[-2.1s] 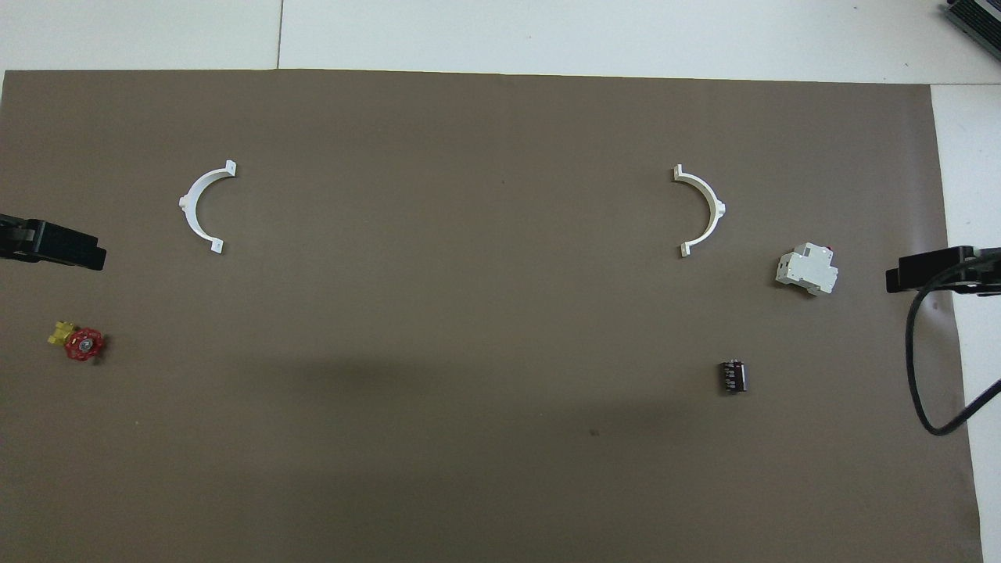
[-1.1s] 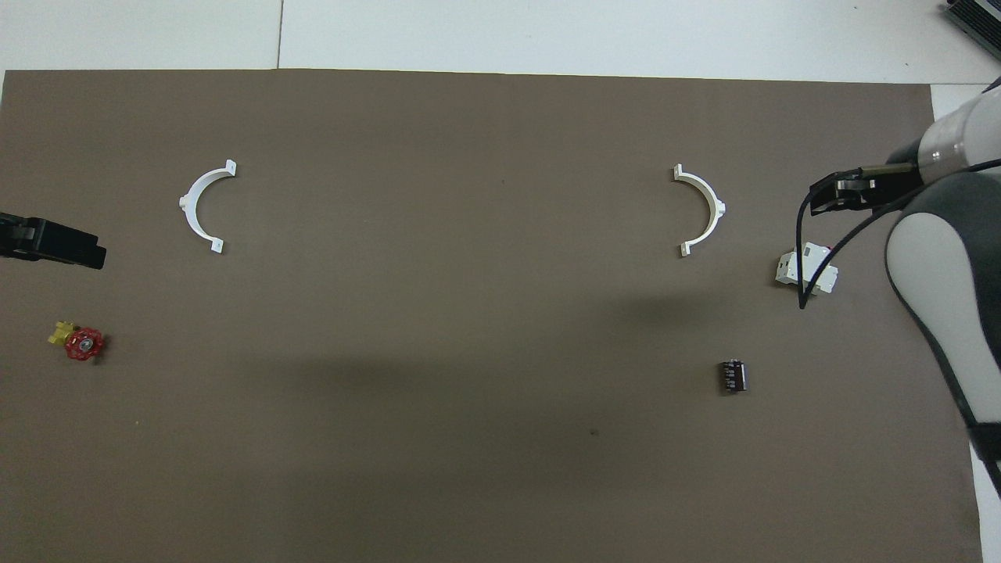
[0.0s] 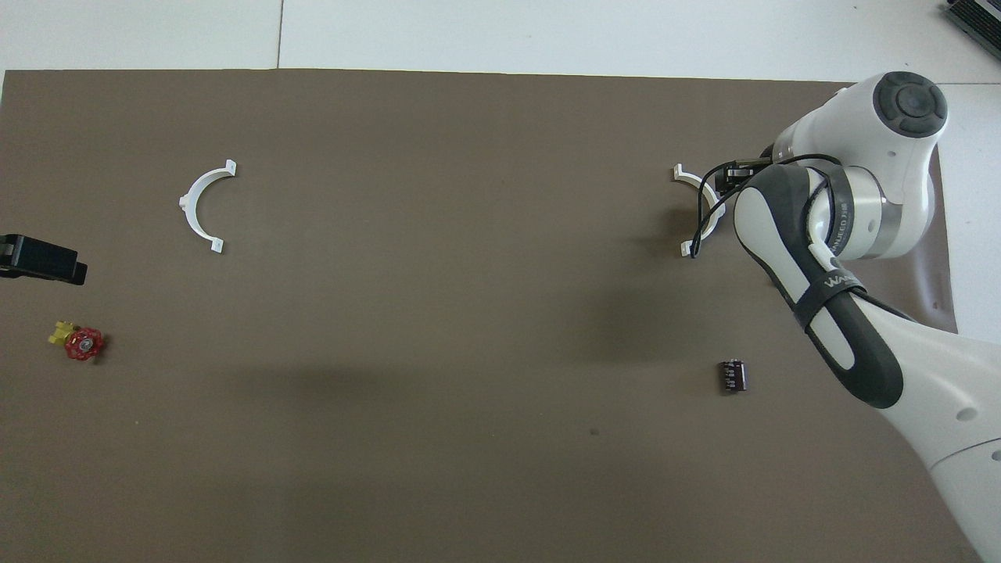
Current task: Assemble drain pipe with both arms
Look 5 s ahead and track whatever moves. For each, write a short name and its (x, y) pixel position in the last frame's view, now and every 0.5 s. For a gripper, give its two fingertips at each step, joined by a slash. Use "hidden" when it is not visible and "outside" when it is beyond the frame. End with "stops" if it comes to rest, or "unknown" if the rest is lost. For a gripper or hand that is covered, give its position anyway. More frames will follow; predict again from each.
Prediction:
white half-ring pipe clamp: (206, 206) (206, 206) (206, 206) (206, 206) (206, 206) (206, 206) (206, 206) (206, 206) (207, 205) (216, 194) (249, 186)
white half-ring pipe clamp: (699, 210) (699, 210) (699, 210) (697, 211) (685, 203) (633, 197) (563, 210) (498, 226) hidden hidden (480, 244)
robot's left gripper: (72, 273)/outside (50, 246)/outside (73, 232)/outside (136, 204)/(73, 199) (176, 199)/(122, 190) (190, 196)/(144, 189) (193, 199)/(150, 192) (201, 196)/(166, 192) (189, 196)/(177, 195) (189, 186)/(177, 185) (231, 177)/(219, 174)
robot's right gripper: (765, 189)/(724, 189) (751, 209)/(712, 208) (737, 217)/(705, 216) (721, 218)/(711, 218) (715, 200)/(705, 200) (658, 205)/(647, 204) (580, 227)/(569, 225) (517, 238)/(506, 236) (504, 251)/(494, 250) stops

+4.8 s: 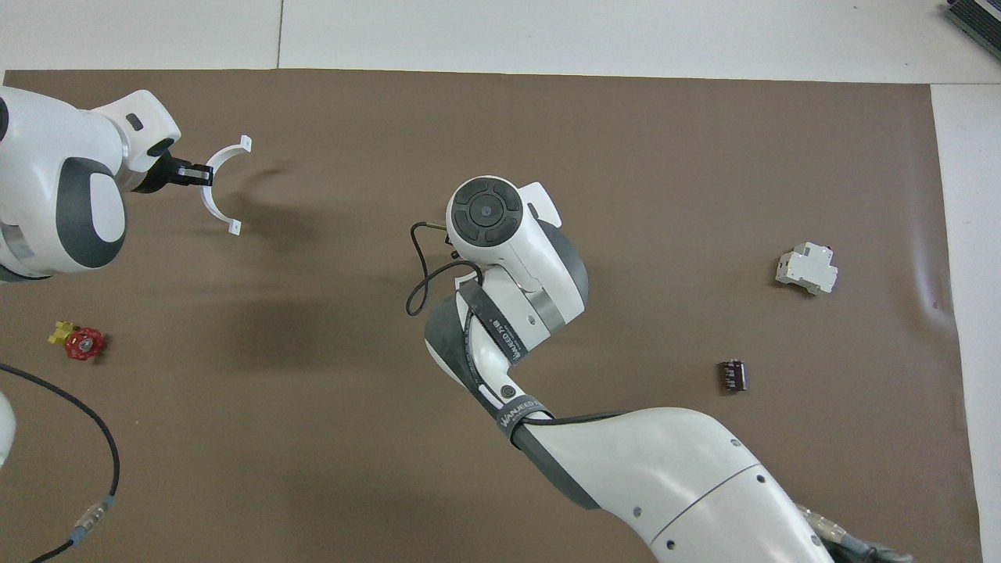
white half-ring pipe clamp: (225, 185) (295, 190) (369, 207) (407, 230) (424, 237) (427, 235) (430, 236) (435, 240) stops
robot's left gripper: (206, 176)/(194, 174) (278, 179)/(266, 177) (355, 198)/(343, 196) (398, 222)/(386, 221) (411, 230)/(399, 229) (413, 227)/(402, 226) (416, 228)/(404, 227) (424, 232)/(412, 231) (426, 234)/(414, 233) (429, 235)/(411, 233) (444, 233)/(391, 228)
robot's right gripper: (499, 254)/(489, 251) (514, 256)/(478, 245) (571, 226)/(525, 216) (710, 196)/(651, 192) (871, 223)/(798, 219) (897, 290)/(817, 286) (892, 291)/(810, 289) (944, 273)/(862, 271) (950, 273)/(867, 272) (940, 272)/(858, 273) (939, 272)/(856, 273)

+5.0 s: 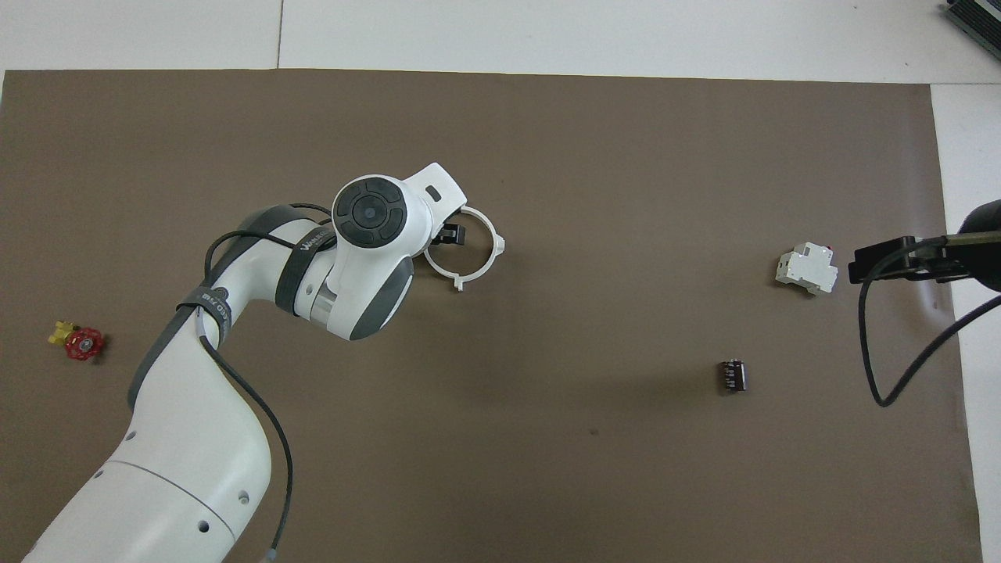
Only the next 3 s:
robot's left gripper: (443, 232)/(390, 227) (371, 223)/(310, 220) (249, 240)/(180, 231) (112, 263)/(36, 255) (57, 238)/outside (62, 248)/outside (66, 254)/outside

